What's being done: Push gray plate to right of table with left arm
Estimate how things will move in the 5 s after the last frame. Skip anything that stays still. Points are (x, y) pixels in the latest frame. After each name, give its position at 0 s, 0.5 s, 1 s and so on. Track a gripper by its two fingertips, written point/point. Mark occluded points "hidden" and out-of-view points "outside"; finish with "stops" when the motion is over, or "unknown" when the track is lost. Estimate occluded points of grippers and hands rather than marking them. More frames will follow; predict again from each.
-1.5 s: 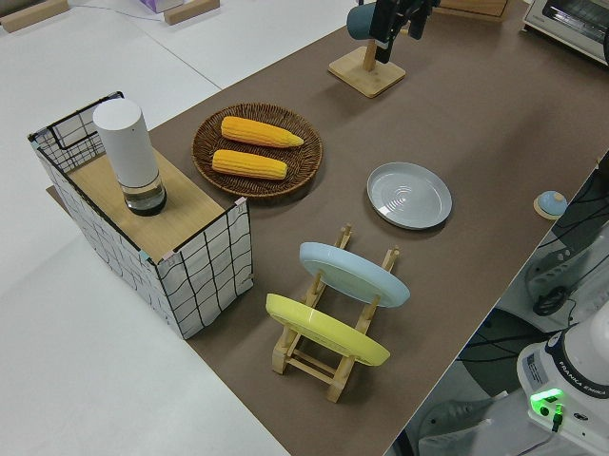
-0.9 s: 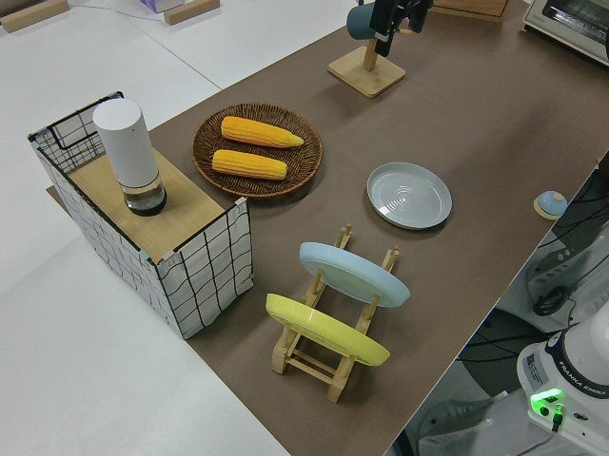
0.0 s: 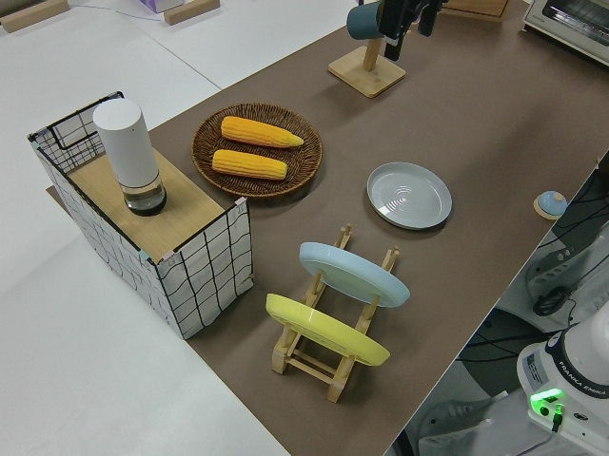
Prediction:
robot's left gripper: (422, 36)/(392, 58) (432, 38)/(403, 63) (435, 64)/(407, 90) (424, 108)/(398, 135) (414, 148)/(391, 176) (407, 189)/(385, 217) (397, 207)/(375, 234) (395, 210)/(373, 236) (399, 207)/(375, 232) (398, 210)/(376, 235) (390, 223)/(384, 229)

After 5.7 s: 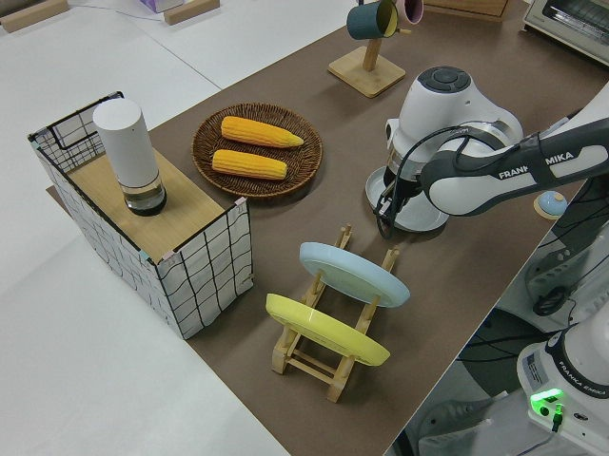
gray plate: (408, 199) (417, 192) (428, 180) (441, 164) (455, 146) (468, 129) (478, 119) (487, 109) (492, 105) (495, 102) (499, 100)
robot's left gripper: (387, 223)/(387, 223) (392, 218)/(392, 218) (407, 203)/(407, 203) (421, 189)/(420, 189) (436, 169)/(436, 169) (454, 152)/(454, 152) (464, 142)/(464, 143) (477, 131)/(477, 131) (484, 124)/(484, 125) (489, 122)/(489, 122) (490, 118)/(486, 129)

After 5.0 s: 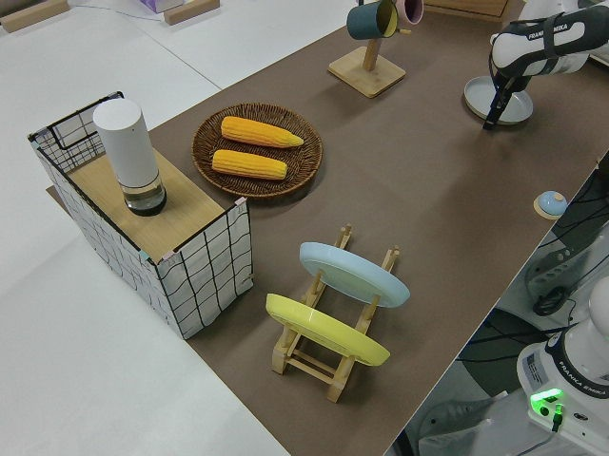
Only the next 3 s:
robot's left gripper: (490, 118)/(486, 129) (493, 108)/(484, 127) (486, 102)/(474, 120) (475, 97)/(457, 115) (444, 98)/(421, 118) (403, 102)/(370, 124) (385, 77)/(346, 95)

